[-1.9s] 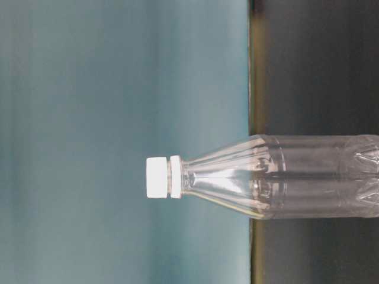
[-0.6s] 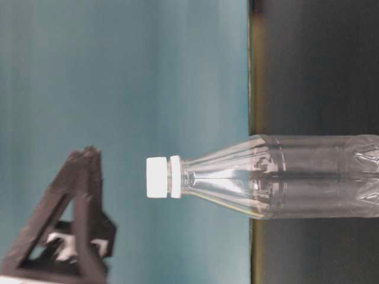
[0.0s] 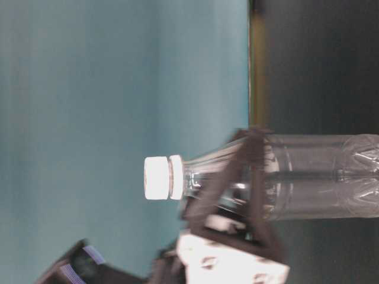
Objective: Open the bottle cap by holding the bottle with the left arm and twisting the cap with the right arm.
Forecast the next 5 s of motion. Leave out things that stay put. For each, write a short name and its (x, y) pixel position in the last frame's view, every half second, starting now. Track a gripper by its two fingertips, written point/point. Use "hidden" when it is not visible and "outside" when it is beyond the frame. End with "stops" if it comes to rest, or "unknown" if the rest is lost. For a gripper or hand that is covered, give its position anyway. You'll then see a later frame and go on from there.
left gripper: outside outside outside outside (81, 175)/(117, 112) (122, 208)/(145, 139) (149, 198)/(161, 148) (154, 189)/(164, 156) (155, 177)/(163, 166) (157, 164)/(161, 180) (158, 162)/(160, 184)
right gripper: (258, 129)/(243, 131) (305, 124)/(283, 127) (353, 129)/(325, 134) (374, 131)/(342, 136) (376, 130)/(343, 135) (377, 131)/(342, 134) (377, 131)/(342, 134) (377, 131)/(342, 134) (378, 131)/(343, 134) (378, 132)/(344, 136) (378, 133)/(345, 137)

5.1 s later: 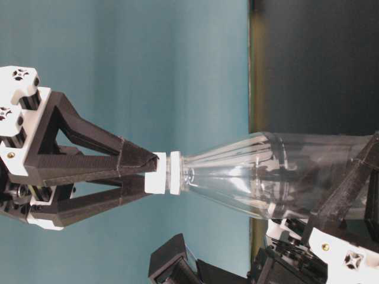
clear plastic bottle: (283, 175) (283, 177) (283, 177) (283, 180) (283, 185) (283, 185) (283, 184) (283, 184) (284, 183) (284, 177) (284, 175)
white bottle cap: (155, 173) (156, 175) (156, 176) (156, 179) (156, 183) (156, 182) (156, 181) (156, 181) (156, 182) (155, 175) (155, 173)
left gripper: (158, 163)/(160, 184) (168, 134)/(158, 179) (81, 159)/(64, 157) (33, 206)/(60, 144) (118, 214)/(127, 150) (163, 206)/(165, 150) (171, 194)/(172, 161) (171, 185)/(170, 171) (173, 170)/(168, 187) (174, 156)/(168, 189) (174, 150)/(168, 190)
right gripper: (378, 133)/(345, 137) (378, 133)/(346, 138) (378, 134)/(346, 138) (378, 137)/(346, 140) (378, 142)/(347, 143) (378, 142)/(347, 143) (378, 141)/(347, 143) (378, 141)/(348, 142) (378, 139)/(351, 141) (378, 135)/(353, 137) (378, 133)/(354, 134)

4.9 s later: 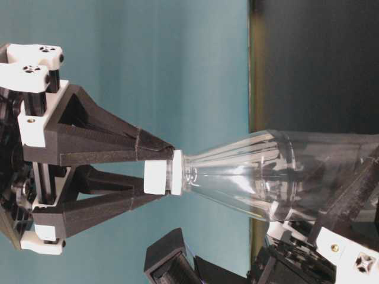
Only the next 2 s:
left gripper: (174, 153)/(169, 190) (171, 139)/(166, 192) (140, 129)/(133, 188) (70, 124)/(59, 177) (14, 120)/(0, 169)

